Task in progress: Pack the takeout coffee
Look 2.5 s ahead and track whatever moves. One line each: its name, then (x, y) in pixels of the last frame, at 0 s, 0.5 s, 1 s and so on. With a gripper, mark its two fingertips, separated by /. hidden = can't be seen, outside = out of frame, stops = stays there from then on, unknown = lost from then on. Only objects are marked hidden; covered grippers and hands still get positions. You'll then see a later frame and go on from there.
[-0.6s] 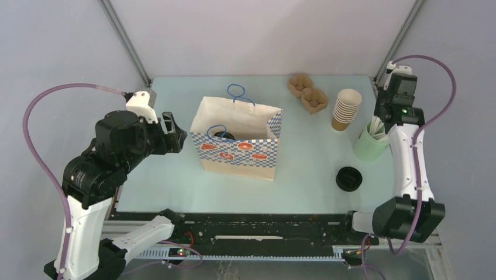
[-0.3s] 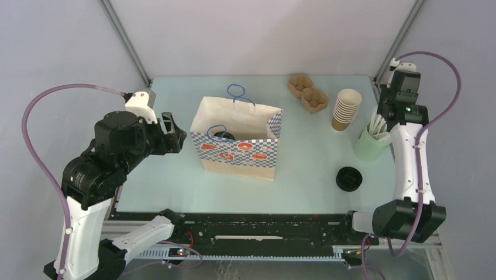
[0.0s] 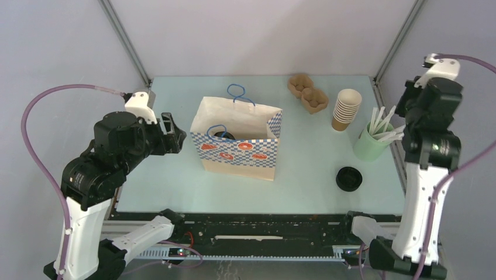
white wrapped straw: (385, 121) (278, 101) hidden hidden hidden hidden
robot's left gripper: (165, 132)/(186, 132) (164, 130)/(185, 130) (160, 134)/(180, 133) (158, 138)/(179, 137) (158, 131)/(179, 130) (154, 112)/(179, 110)
robot's right gripper: (409, 96)/(409, 96) (290, 88)/(290, 88) (246, 94)/(246, 94) (228, 118)/(236, 103) (253, 104)/(278, 86) (355, 110)/(383, 103)

